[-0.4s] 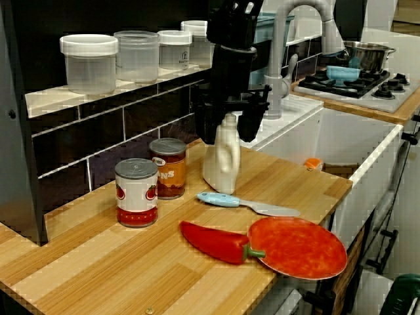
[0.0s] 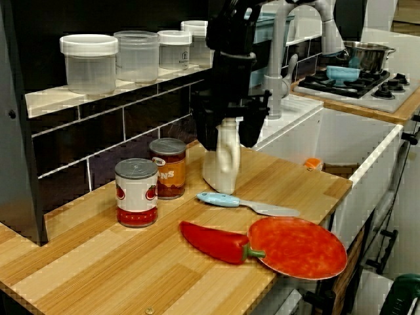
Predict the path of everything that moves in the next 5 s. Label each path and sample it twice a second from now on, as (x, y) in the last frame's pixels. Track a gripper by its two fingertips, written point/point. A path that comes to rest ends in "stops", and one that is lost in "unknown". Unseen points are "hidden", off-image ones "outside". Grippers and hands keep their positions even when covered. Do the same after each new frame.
white plastic bottle: (222, 156) (220, 152) (219, 147) stops
black robot gripper: (212, 149)/(247, 146) (223, 154)/(247, 151) (234, 158)/(247, 156) (240, 156)/(247, 154) (241, 150)/(251, 148) (238, 145)/(257, 141) (236, 140)/(263, 135) (235, 139)/(269, 132) (240, 149)/(277, 143) stops

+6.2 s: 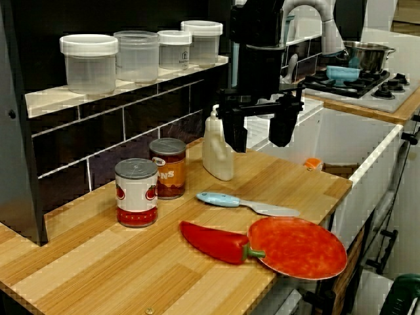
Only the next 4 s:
black robot gripper: (241, 152)/(279, 146) (232, 148)/(270, 141) (223, 144)/(260, 136) (213, 142)/(248, 133) (200, 148)/(227, 133) (203, 155)/(226, 140) (197, 163)/(219, 149) (191, 170)/(213, 156) (194, 175)/(214, 159)

